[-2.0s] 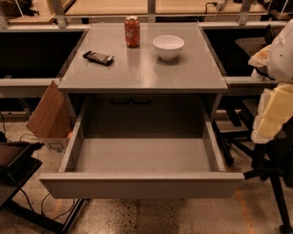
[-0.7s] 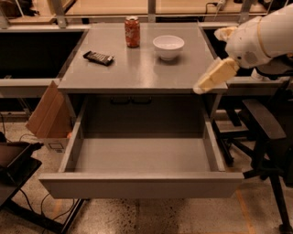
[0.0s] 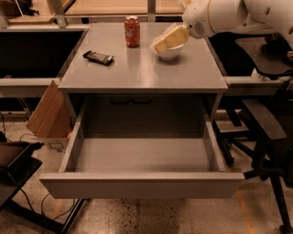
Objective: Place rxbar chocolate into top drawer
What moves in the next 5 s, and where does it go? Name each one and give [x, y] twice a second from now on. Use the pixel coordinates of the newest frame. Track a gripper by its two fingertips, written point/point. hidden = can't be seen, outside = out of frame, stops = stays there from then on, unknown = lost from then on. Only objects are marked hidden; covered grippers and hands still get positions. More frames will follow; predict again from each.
robot gripper with yellow fingers: [153, 49]/[180, 1] [144, 52]/[173, 11] [131, 56]/[160, 19] [116, 59]/[144, 25] [101, 63]/[128, 32] [92, 68]/[118, 38] [87, 69]/[111, 41] [85, 70]/[108, 44] [85, 70]/[108, 45] stops

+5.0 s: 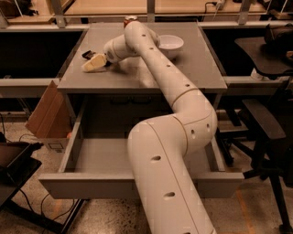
robot gripper with yellow fingers: [84, 69]/[106, 46] [85, 65]/[97, 52] [86, 63]/[92, 55] stops

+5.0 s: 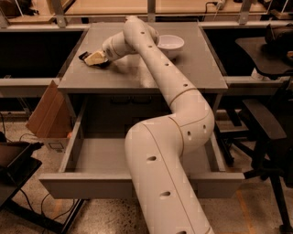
black rxbar chocolate bar: [94, 60] [95, 60] [95, 60] [95, 60] [94, 60] [93, 61] [93, 61] [93, 60] [92, 55] [97, 58] [98, 62]
robot gripper with yellow fingers: [86, 62]/[92, 55] [84, 67]/[101, 49] [83, 68]/[101, 49] [83, 66]/[97, 51] [83, 64]/[93, 54] [84, 63]/[90, 56] [84, 63]/[90, 56] [84, 62]/[89, 55] [82, 58]/[87, 51] [87, 61]/[93, 53] [85, 64]/[95, 54]

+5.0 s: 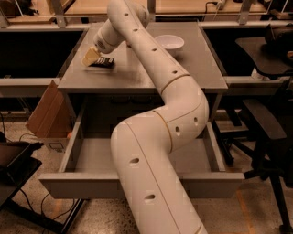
black rxbar chocolate bar: [98, 62] [98, 62] [97, 61] [97, 61] [97, 59] [96, 53] [92, 41] [93, 24] [104, 8] [125, 35] [133, 83]
robot gripper with yellow fingers: [85, 64]/[95, 54] [88, 61]/[94, 56] [90, 59]/[95, 56] [90, 58]/[95, 55] [90, 54]/[95, 51] [89, 46]/[94, 45] [86, 34]/[90, 33] [83, 21]/[88, 20] outside [121, 22]/[123, 15] [129, 71]/[130, 63]

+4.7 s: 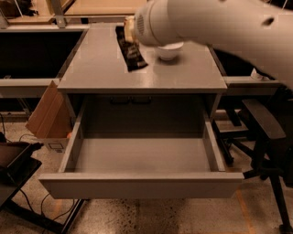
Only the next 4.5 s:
black rxbar chocolate bar: [131, 49] [134, 100] [141, 133] [142, 135] [140, 142] [138, 149] stops
robot gripper with yellow fingers: [128, 37]/[128, 27] [130, 88]/[130, 81] [137, 123]/[136, 118] [137, 125]/[136, 120] [132, 127]/[137, 120] [125, 128]/[141, 118] [115, 131]/[150, 114] [116, 120]/[151, 97] [124, 101]/[158, 68] [130, 88]/[163, 48]

